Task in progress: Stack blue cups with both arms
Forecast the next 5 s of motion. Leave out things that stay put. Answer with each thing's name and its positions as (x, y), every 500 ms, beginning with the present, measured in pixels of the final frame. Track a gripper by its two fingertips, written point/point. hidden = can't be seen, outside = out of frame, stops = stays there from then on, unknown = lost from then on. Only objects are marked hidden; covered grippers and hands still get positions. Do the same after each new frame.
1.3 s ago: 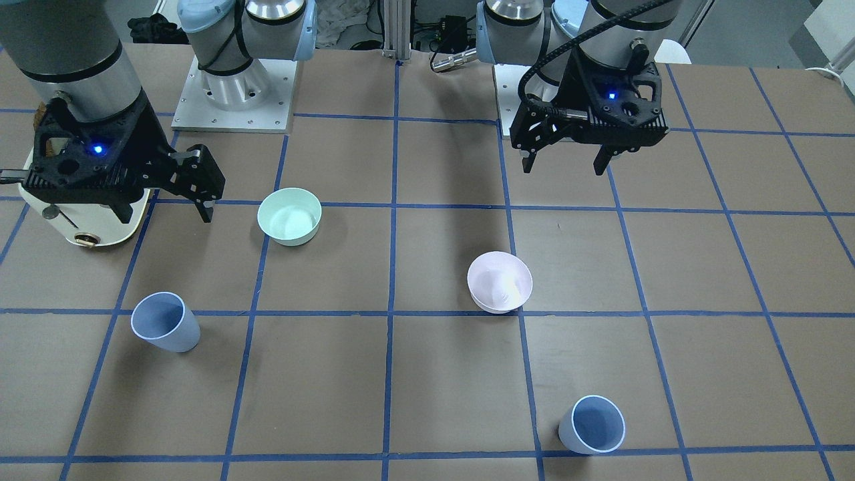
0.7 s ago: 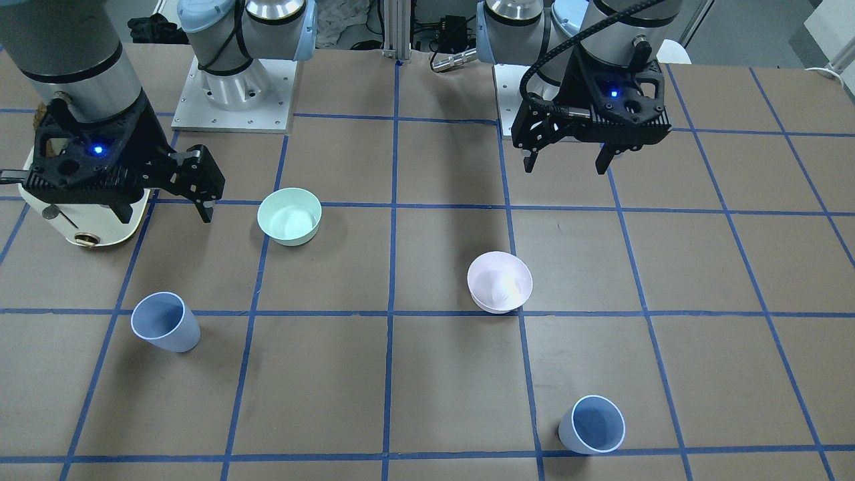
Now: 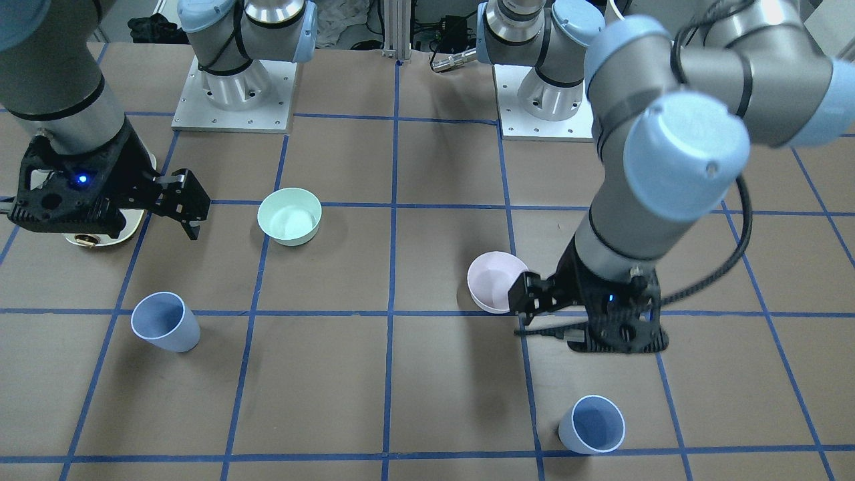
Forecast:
blue cup: (592, 425) (592, 425) hidden hidden hidden (387, 363) (381, 362) stops
blue cup: (166, 322) (166, 322) (166, 322) (166, 322) (166, 322) (166, 322) (166, 322) (163, 324) (180, 327) (258, 326) (337, 325)
robot's left gripper: (593, 319)/(527, 319) (598, 405)/(541, 408) (575, 421)/(555, 423) (554, 420)/(551, 420) (430, 389)/(428, 389) (371, 362)/(368, 362) (386, 352)/(355, 352) (411, 321)/(350, 320) (486, 243)/(420, 239) (557, 206)/(493, 203) (576, 202)/(512, 199)
robot's right gripper: (192, 235)/(121, 234) (147, 259)/(77, 256) (132, 315)/(69, 312) (151, 331)/(94, 329) (159, 333)/(106, 331) (156, 330)/(102, 328) (170, 319)/(117, 317) (152, 322)/(140, 322) (132, 328)/(129, 328) (206, 332)/(203, 332) (310, 317)/(307, 316)

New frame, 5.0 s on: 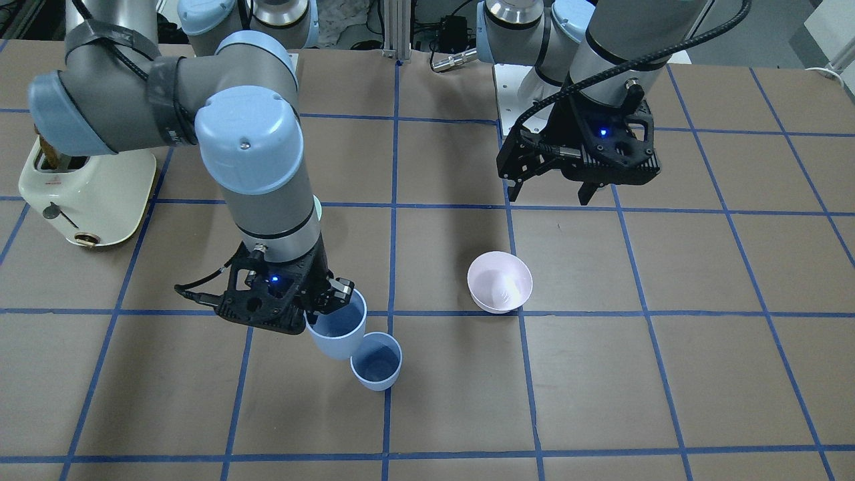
blue cup: (337, 325) (352, 334) (367, 342) (376, 348) stops
robot's left gripper: (576, 202)/(512, 199) (578, 200)/(514, 197) (580, 196)/(515, 193) (582, 195)/(517, 192) (582, 195)/(517, 192) (591, 187)/(526, 186) stops
robot's right gripper: (310, 317)/(307, 316) (332, 328)/(329, 328) (345, 336)/(342, 336) (349, 338)/(346, 338) (351, 341)/(348, 340) (352, 352)/(319, 346) (218, 330)/(156, 325) (187, 218)/(112, 217) (190, 207)/(115, 207) (196, 211)/(119, 213) (197, 211)/(120, 213)

